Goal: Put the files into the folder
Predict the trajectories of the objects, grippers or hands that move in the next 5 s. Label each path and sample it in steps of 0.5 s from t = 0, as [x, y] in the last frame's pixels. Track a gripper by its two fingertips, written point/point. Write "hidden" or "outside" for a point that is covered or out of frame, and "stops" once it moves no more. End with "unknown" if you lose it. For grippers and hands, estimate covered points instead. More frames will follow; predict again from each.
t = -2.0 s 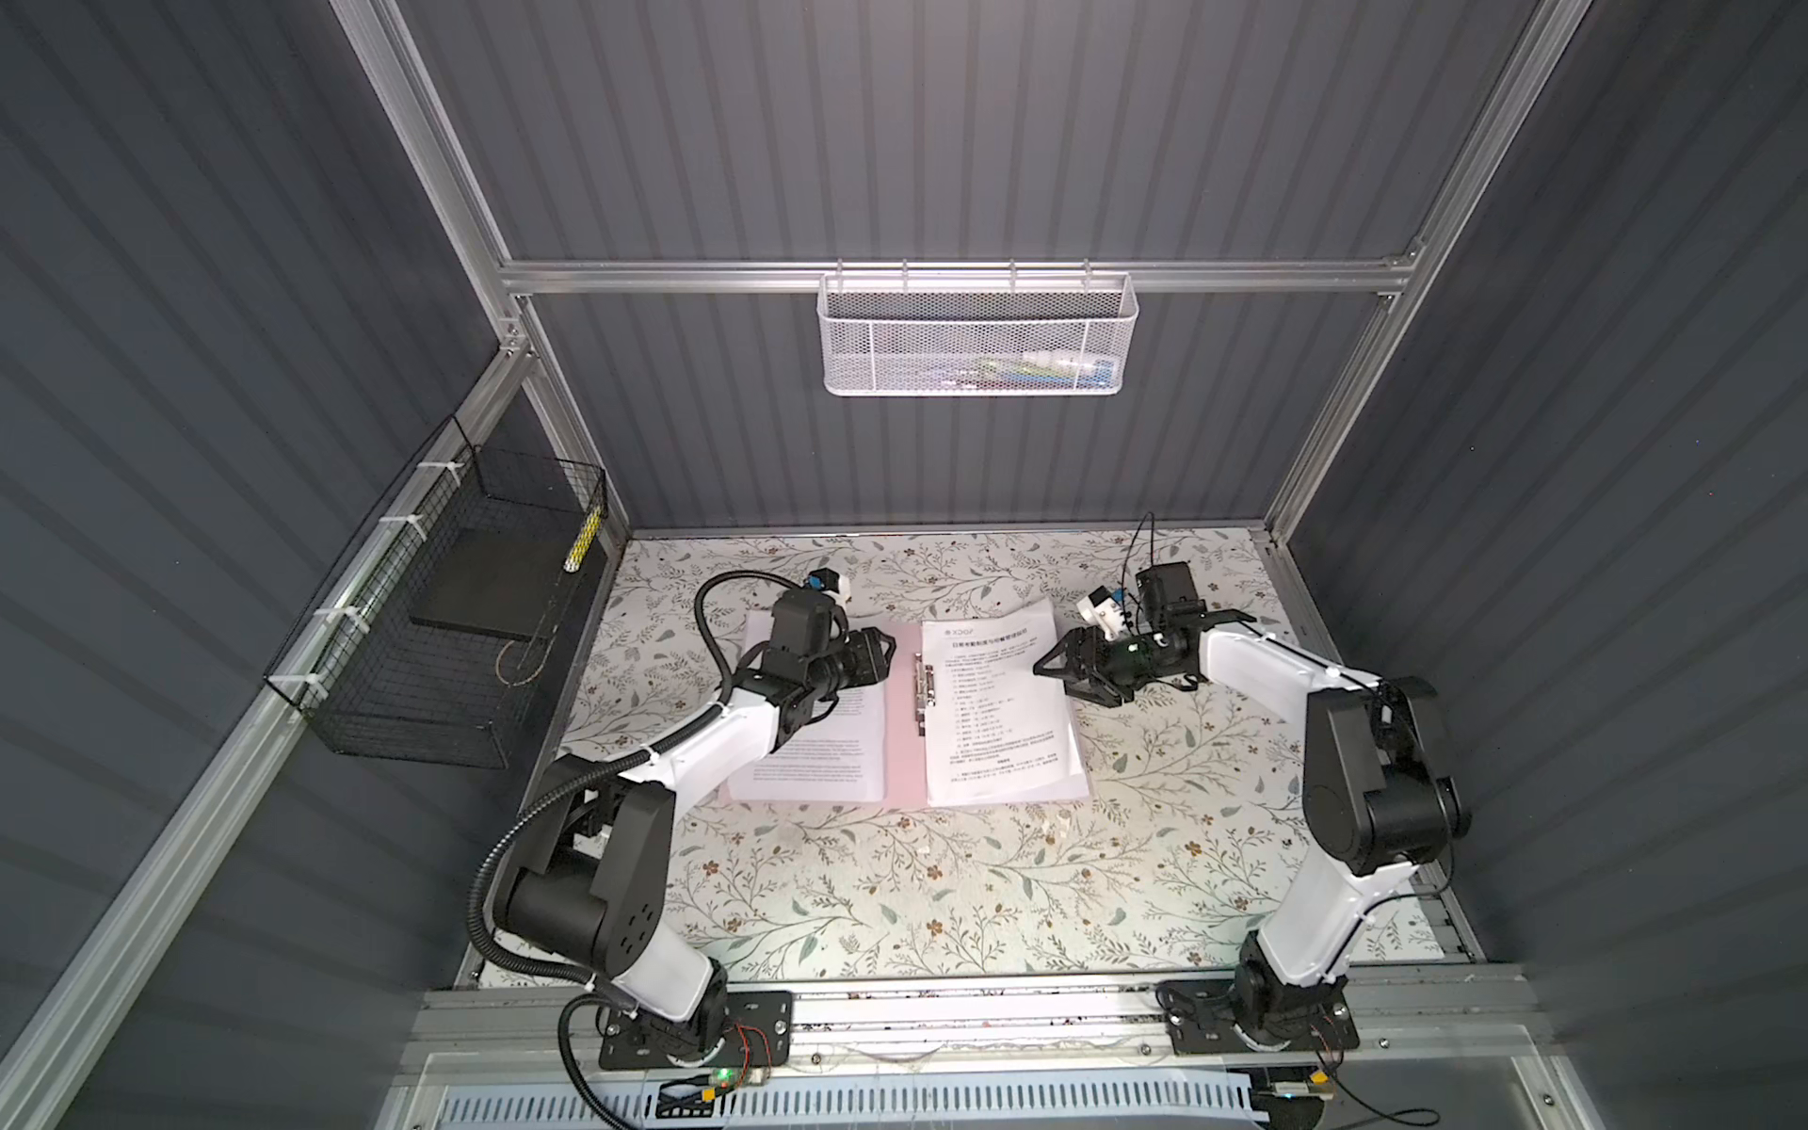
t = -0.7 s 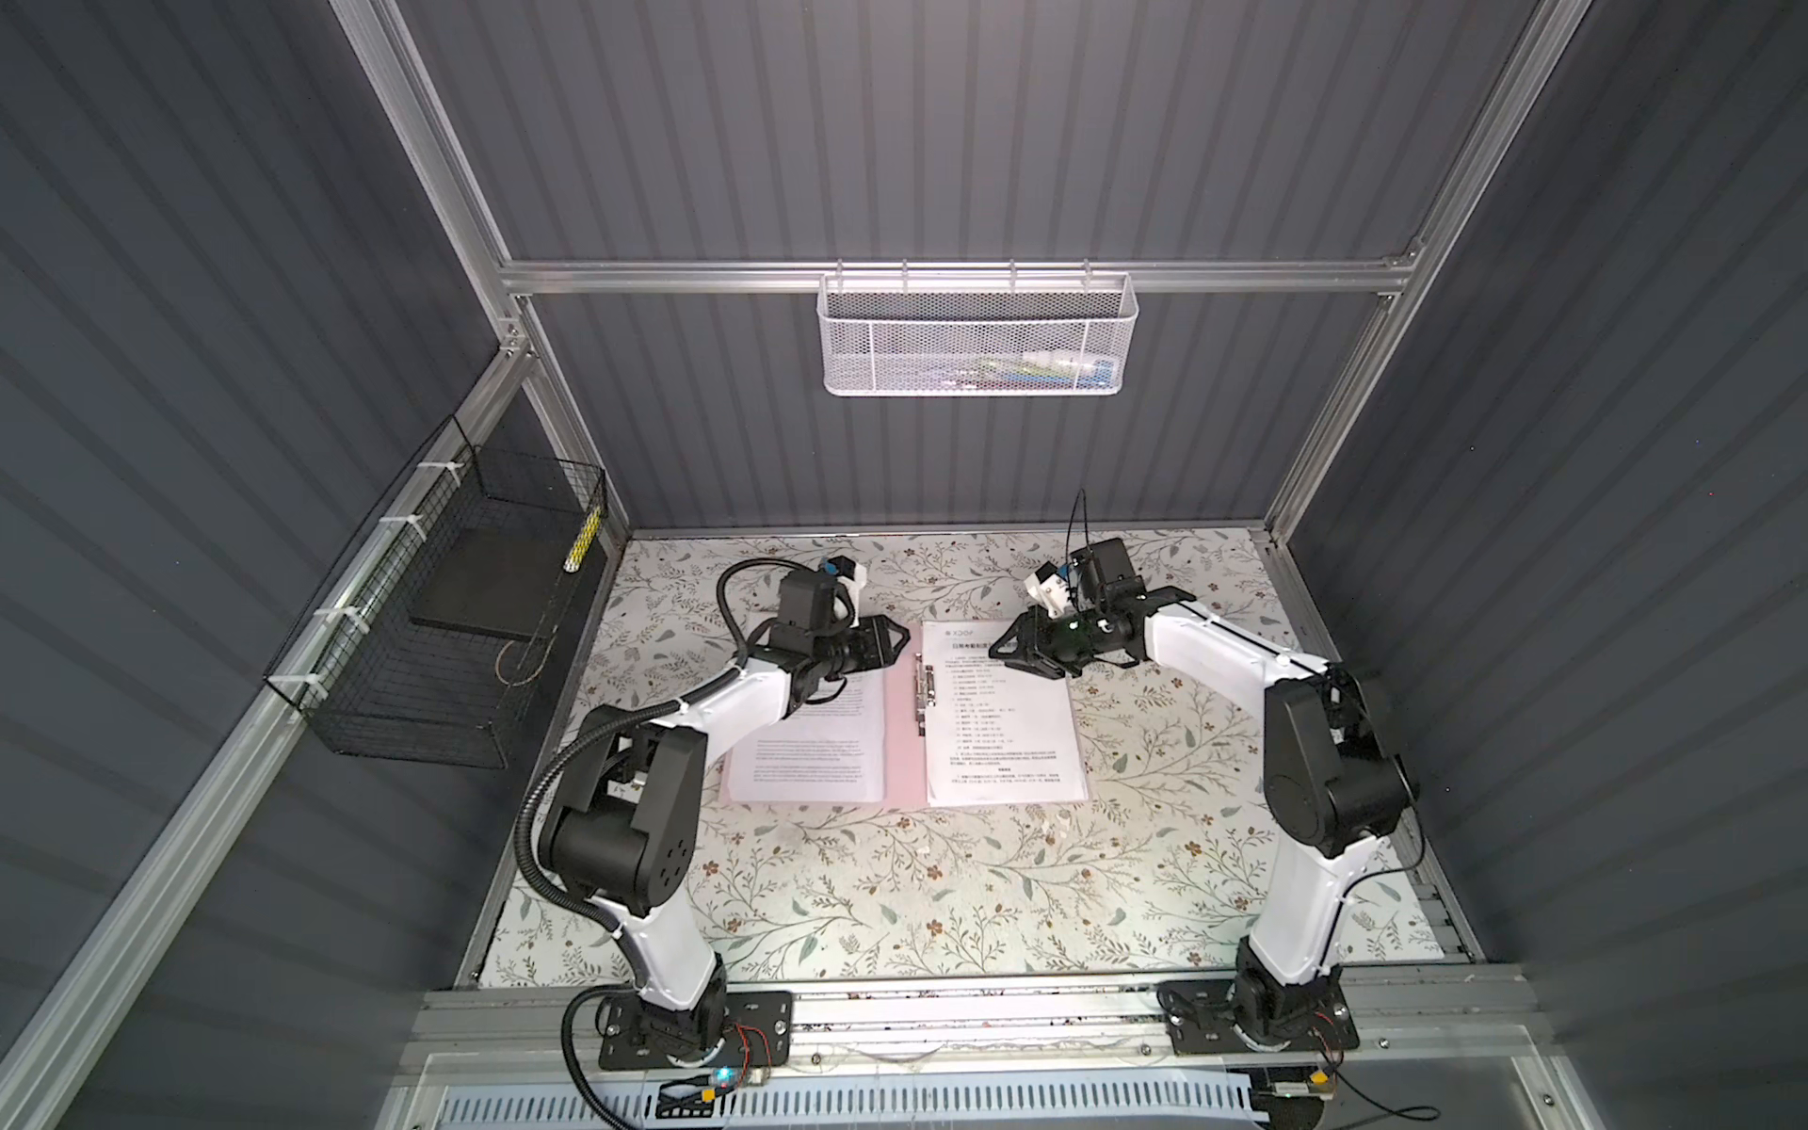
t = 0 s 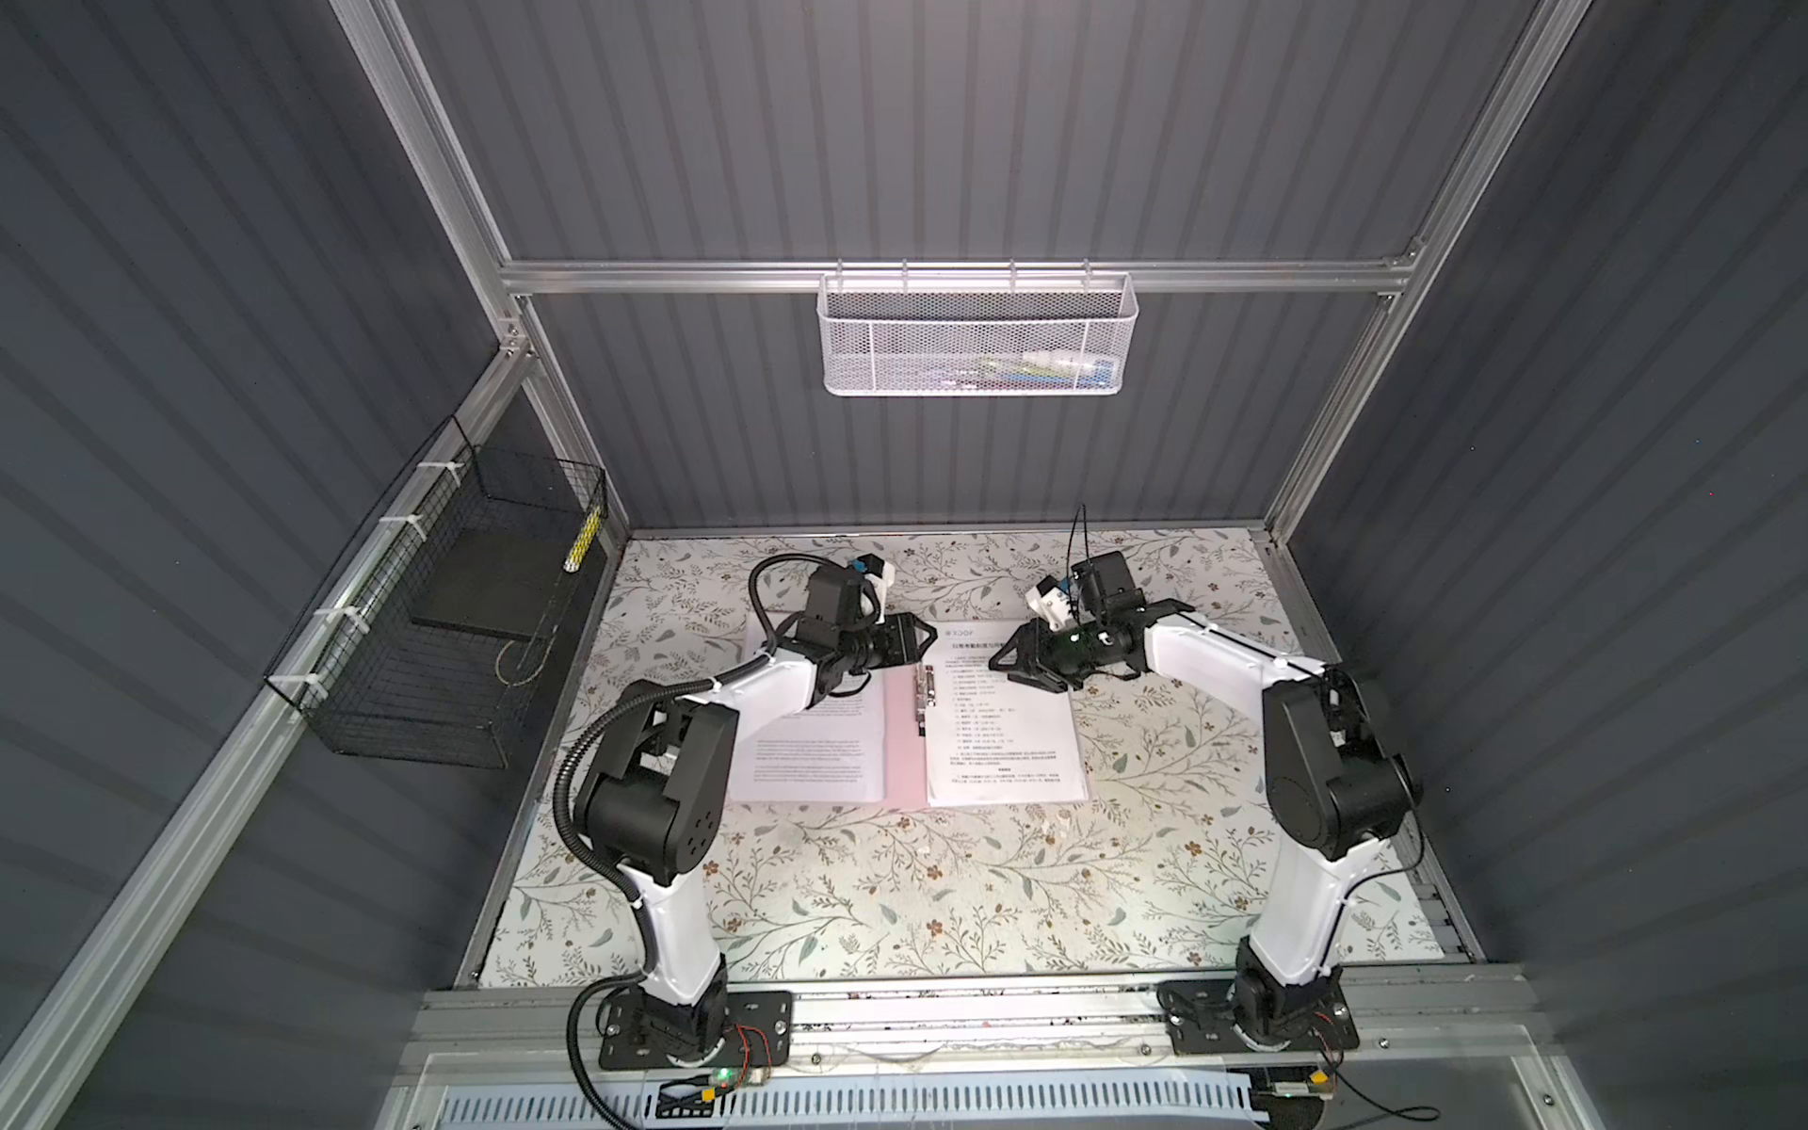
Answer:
robot's left gripper: [912, 632]/[934, 629] [913, 637]/[935, 634] [908, 644]/[930, 642] [913, 646]/[934, 644] [922, 649]/[941, 646] [929, 647]/[945, 645] [929, 652]/[944, 650] [933, 659]/[948, 657] [913, 656]/[928, 655] [858, 725]/[872, 723] [851, 751]/[864, 748]
robot's right gripper: [990, 665]/[1008, 676] [988, 665]/[1005, 676] [987, 665]/[1005, 676] [987, 667]/[1005, 678] [986, 670]/[1005, 682] [985, 675]/[1004, 687] [985, 674]/[1003, 686] [986, 678]/[1004, 691] [976, 690]/[992, 700] [948, 684]/[956, 689] [923, 704]/[933, 712]

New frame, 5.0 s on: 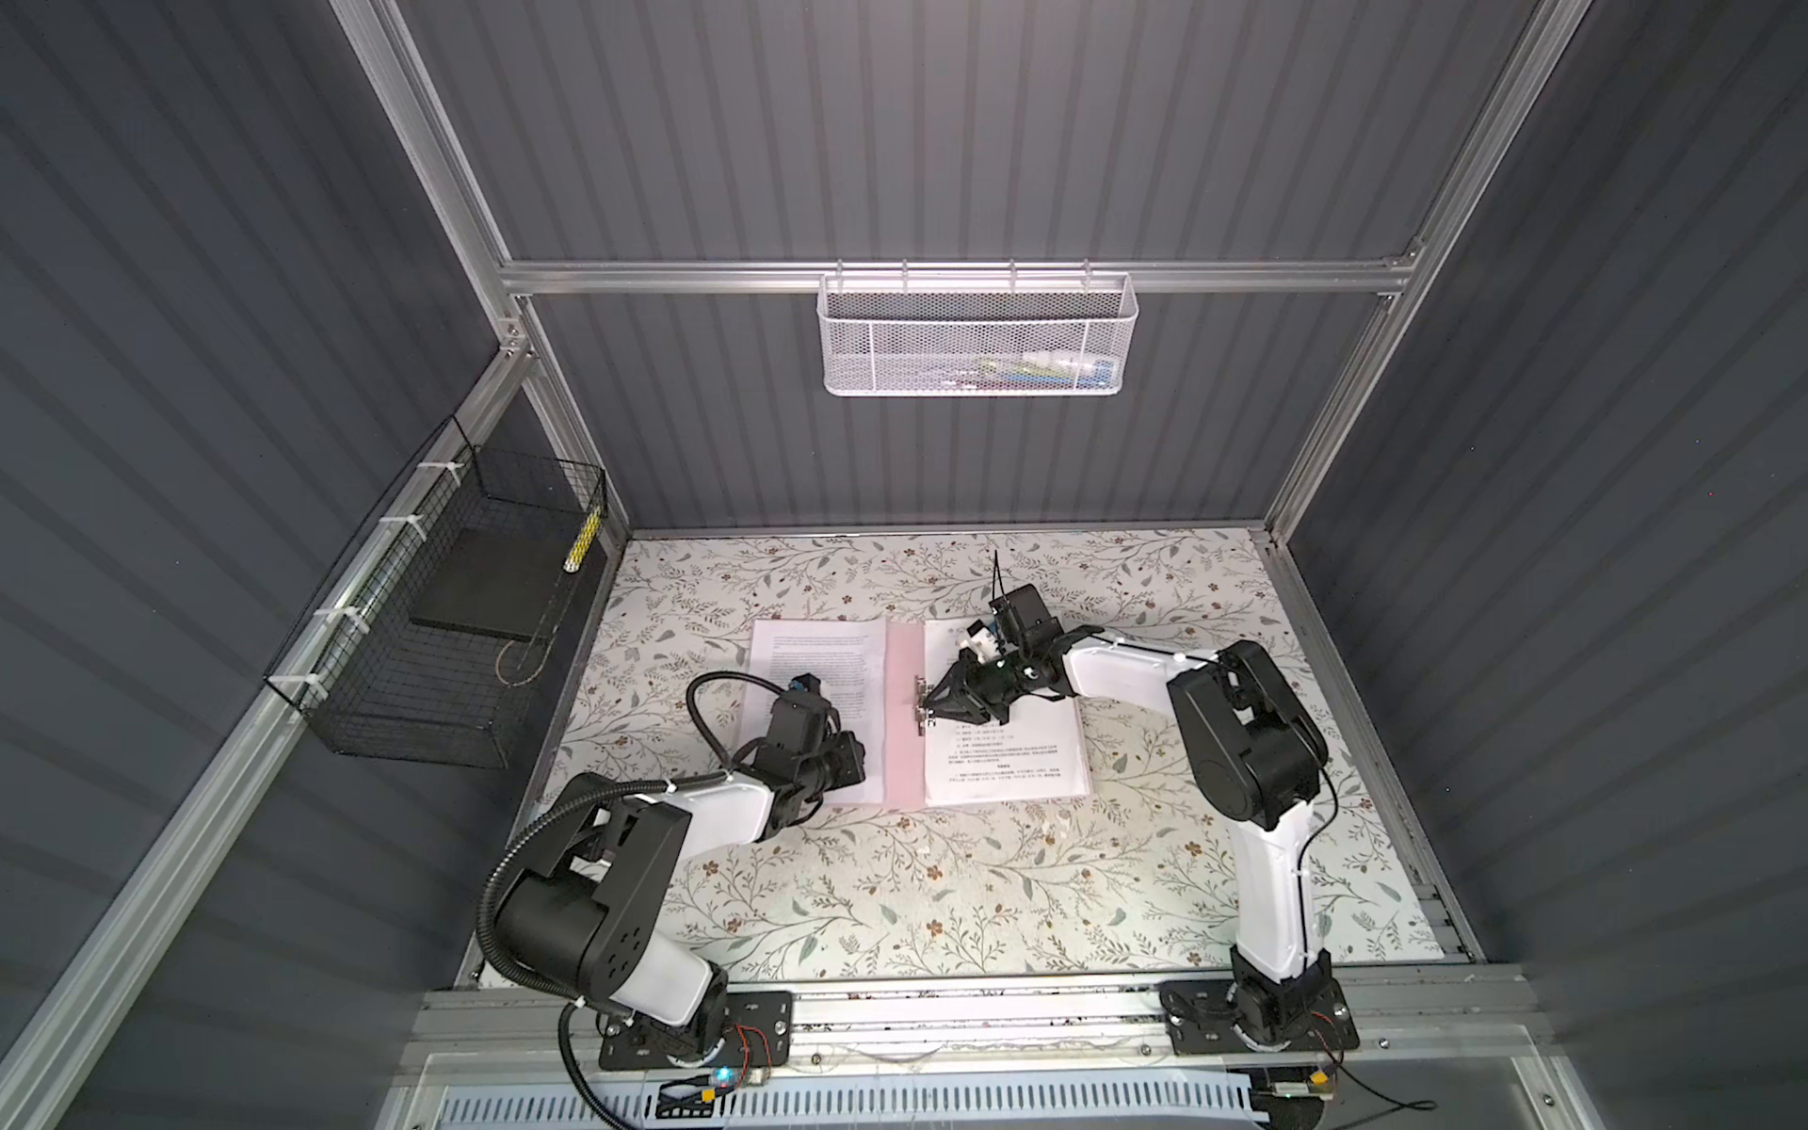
robot's left gripper: [851, 751]/[864, 748] [852, 751]/[862, 748] [851, 750]/[862, 748] [851, 751]/[861, 748] [851, 750]/[861, 747] [853, 747]/[863, 744] [857, 739]/[866, 737] [856, 738]/[864, 736] [859, 732]/[866, 729] [857, 731]/[865, 728] [833, 706]/[857, 698]
robot's right gripper: [923, 704]/[933, 712] [914, 699]/[921, 706] [913, 700]/[920, 707] [912, 706]/[918, 713] [913, 709]/[917, 712] [914, 715]/[914, 716] [922, 719]/[922, 719] [928, 729]/[929, 730] [923, 725]/[924, 725] [916, 717]/[917, 718] [999, 651]/[1019, 667]

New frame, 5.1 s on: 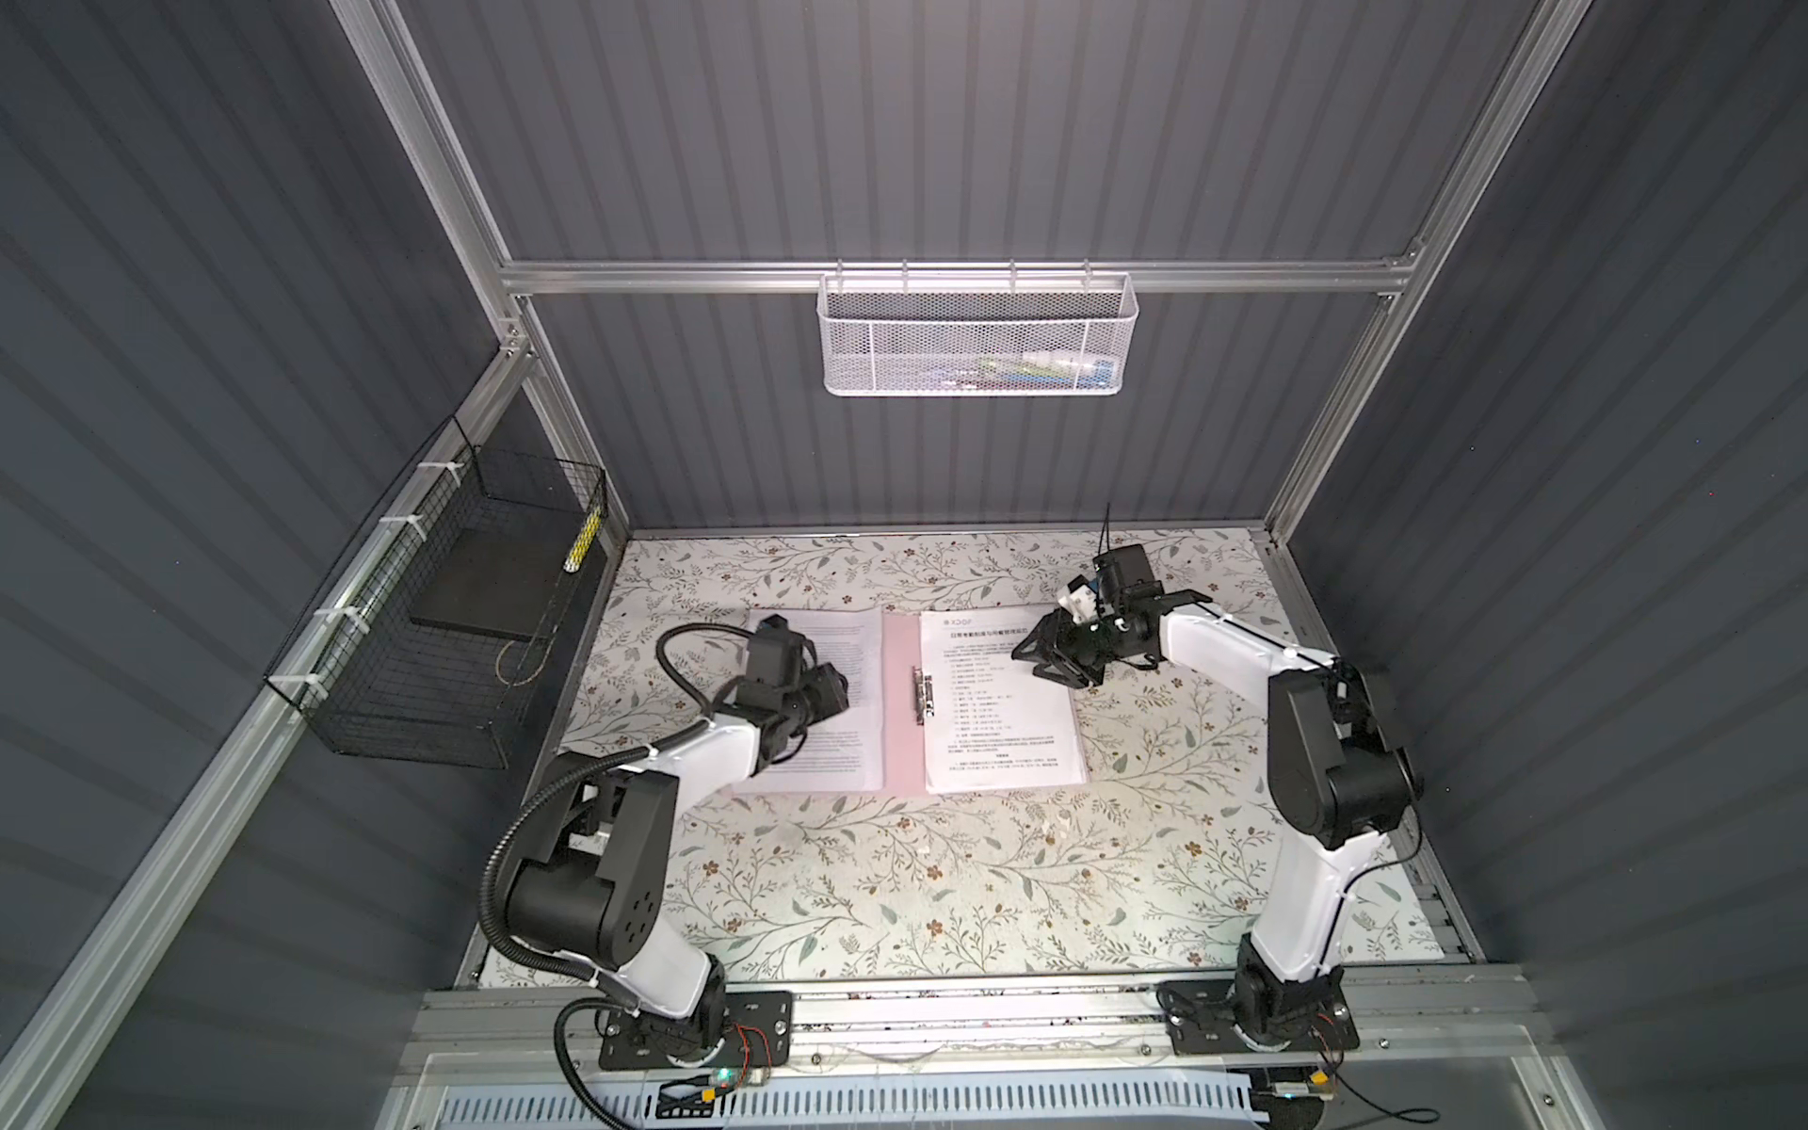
robot's left gripper: [816, 690]/[843, 679] [721, 688]/[759, 663] [719, 695]/[756, 670] [740, 708]/[768, 684] [752, 693]/[776, 671] [769, 664]/[788, 643] [778, 646]/[796, 629] [791, 678]/[811, 662] stops
robot's right gripper: [1011, 656]/[1031, 672] [1030, 693]/[1050, 708] [1031, 692]/[1050, 707] [1030, 691]/[1049, 707] [1028, 691]/[1046, 707] [1021, 693]/[1040, 707] [1011, 697]/[1032, 710] [944, 647]/[958, 647] [932, 679]/[946, 677] [930, 693]/[945, 690] [931, 694]/[934, 693]

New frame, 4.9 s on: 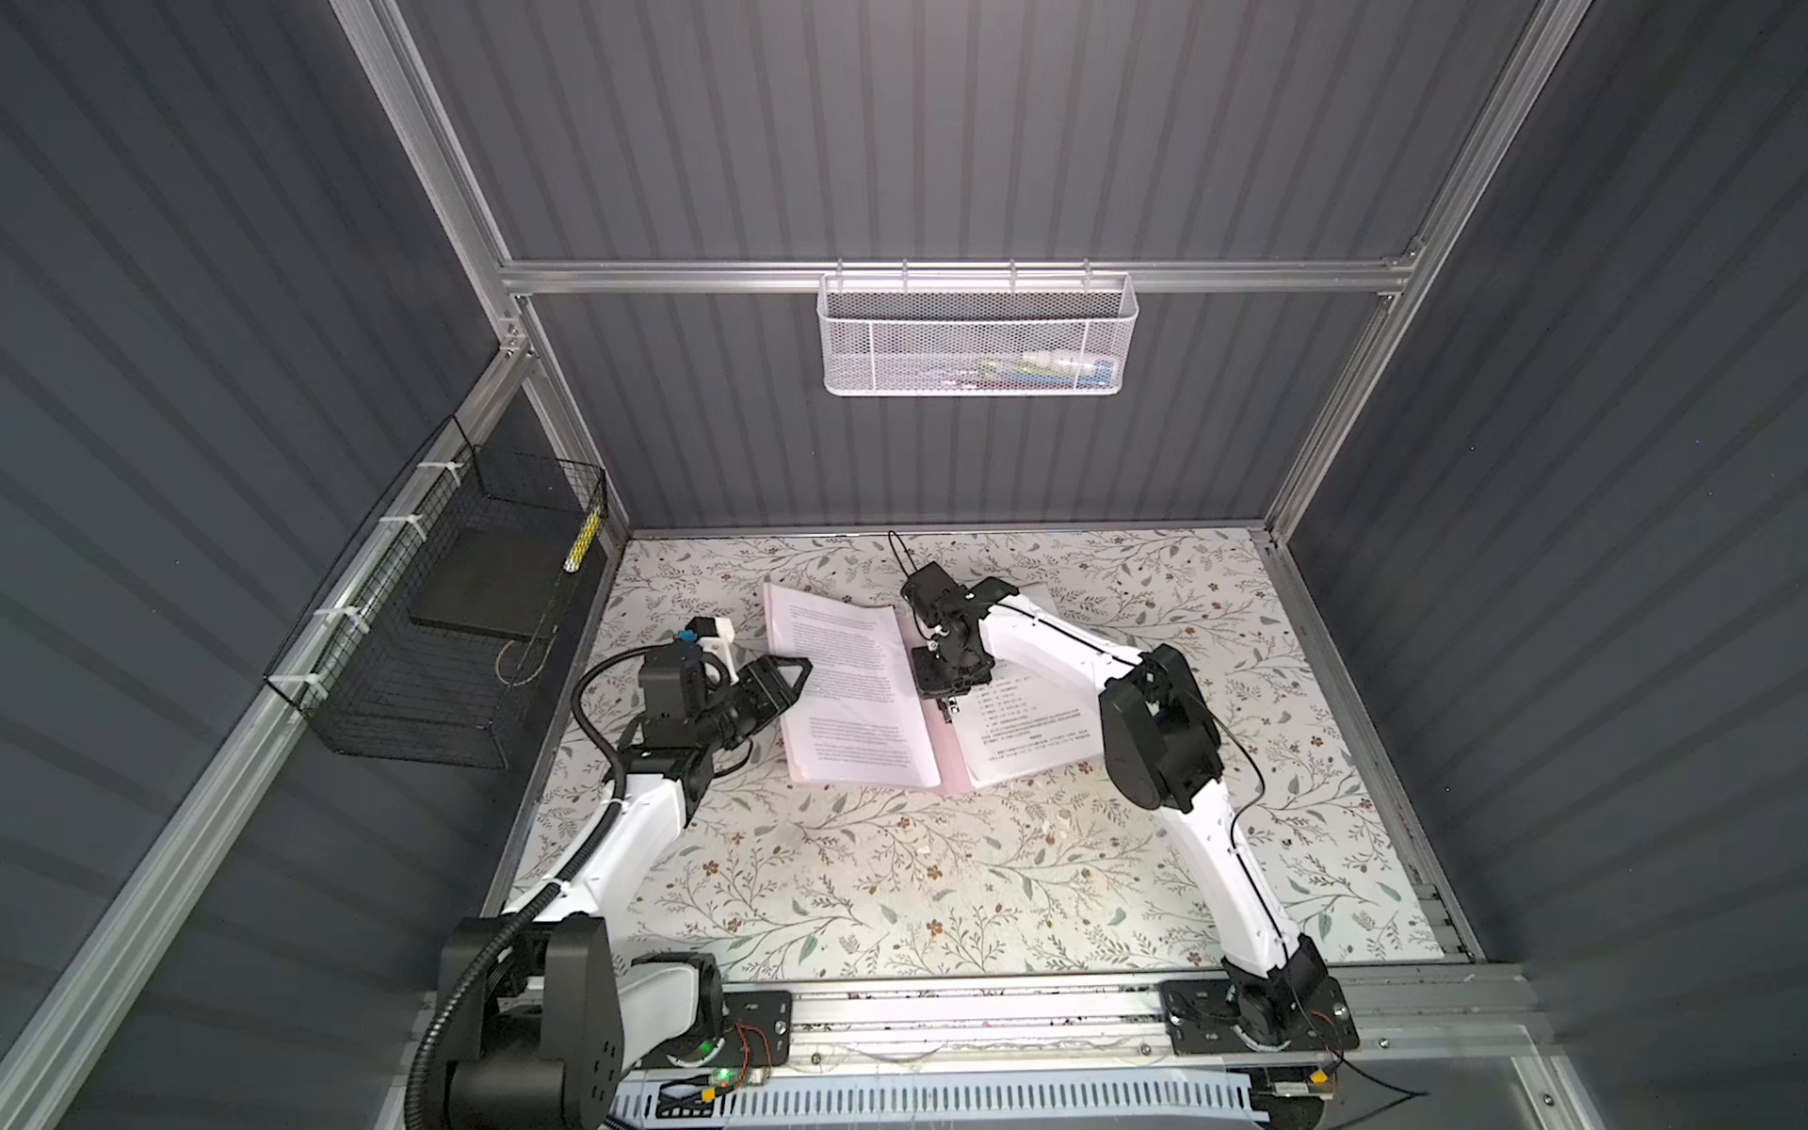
white printed sheet: [1025, 684] [1017, 706] [1021, 708] [1035, 707] [1042, 706] [1042, 706] [1041, 706] [1034, 703] [1023, 703] [1009, 703] [990, 702]
robot's left gripper: [788, 680]/[809, 663] [786, 661]/[808, 645] [785, 657]/[808, 641] [804, 633]/[822, 616] [809, 607]/[828, 591] [761, 684]/[796, 664] [731, 741]/[769, 717] [748, 735]/[778, 712] [776, 721]/[797, 699] [795, 662]/[814, 645] [875, 603]/[894, 592]
robot's right gripper: [933, 694]/[935, 693] [934, 702]/[935, 703] [934, 681]/[952, 687] [1057, 690]/[1075, 701] [1090, 702]/[1107, 715] [1112, 686]/[1130, 698] [1106, 703]/[1124, 715] [1098, 701]/[1114, 712] [1086, 697]/[1101, 709] [1070, 695]/[1084, 706] [1039, 705]/[1053, 714]

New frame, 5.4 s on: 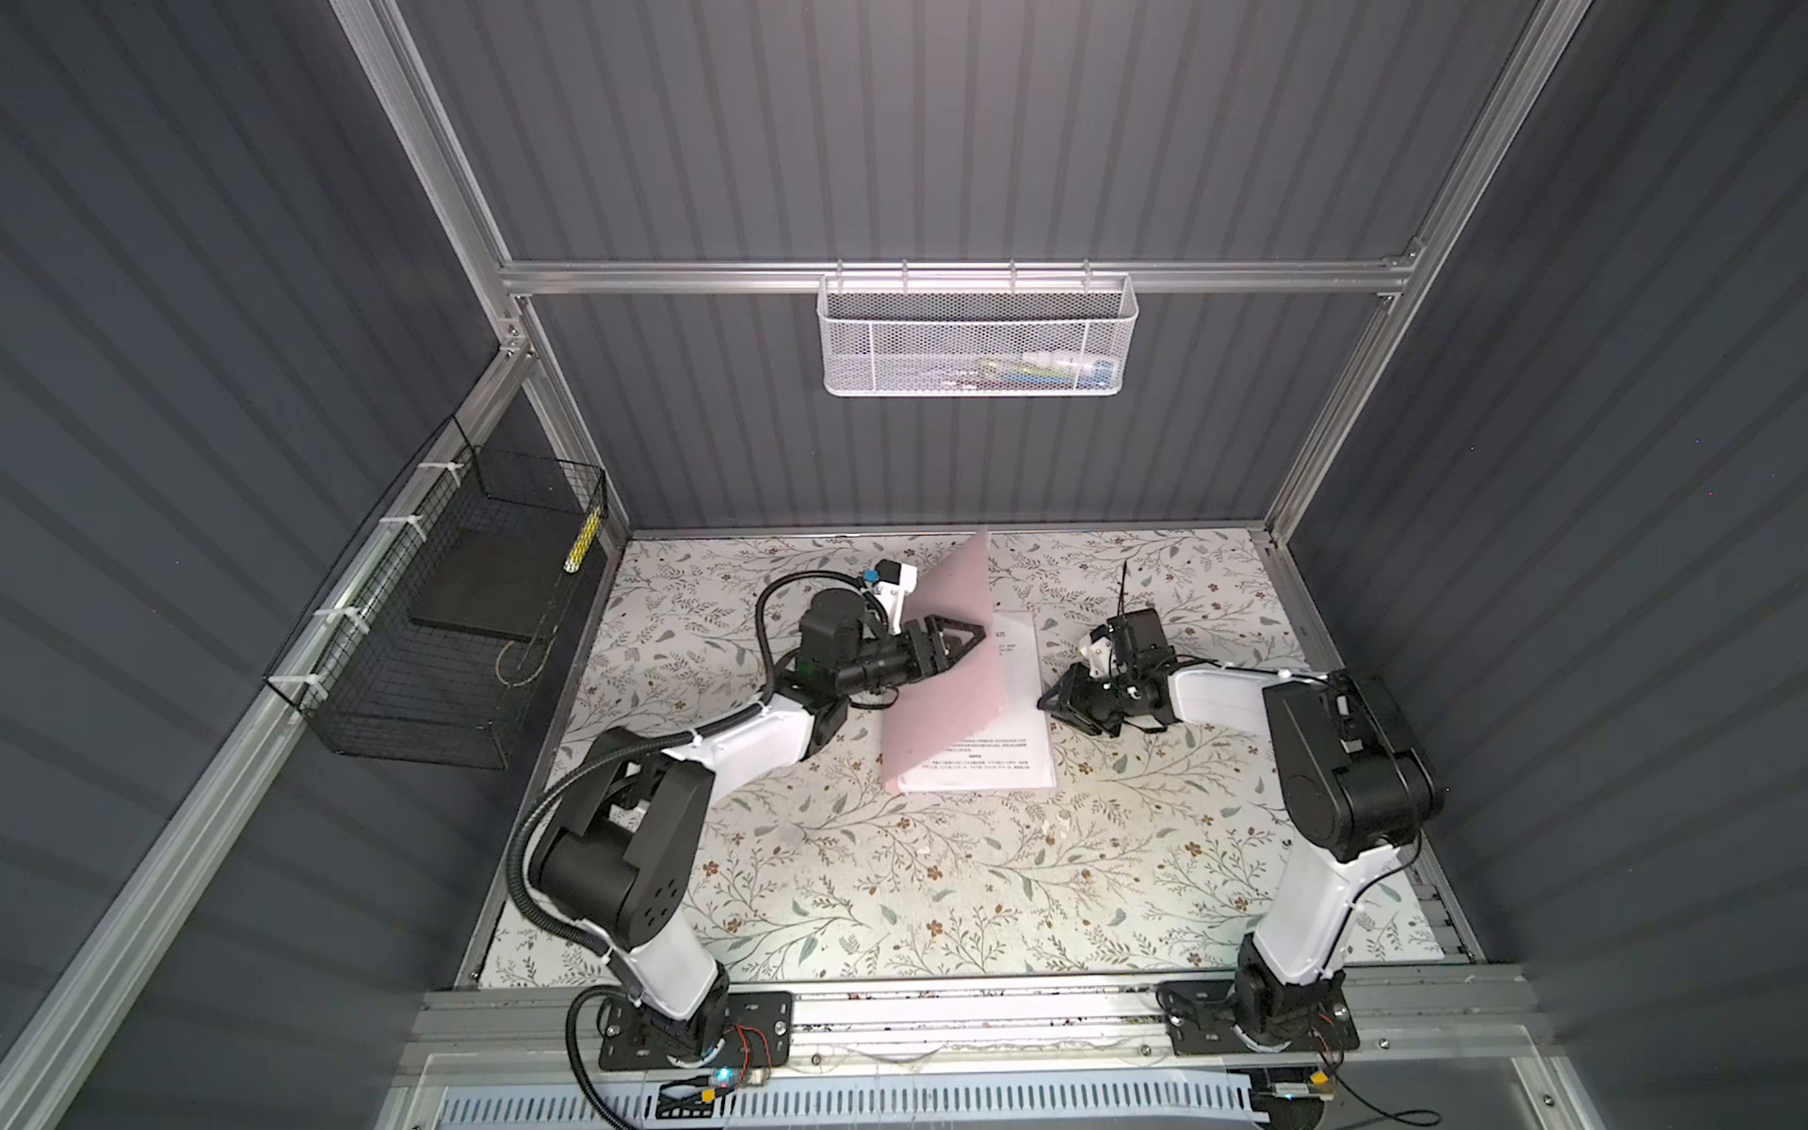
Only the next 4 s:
robot's left gripper: [960, 639]/[981, 631] [980, 678]/[1006, 674] [960, 686]/[994, 686] [858, 606]/[927, 612] [679, 701]/[748, 689] [686, 697]/[752, 686] stops
robot's right gripper: [1040, 705]/[1054, 714] [1087, 684]/[1101, 695] [1096, 671]/[1111, 682] [1116, 633]/[1151, 651] [1122, 639]/[1173, 658] [1167, 645]/[1236, 654] [1197, 682]/[1267, 697] [1190, 664]/[1259, 676] [1186, 664]/[1254, 675]

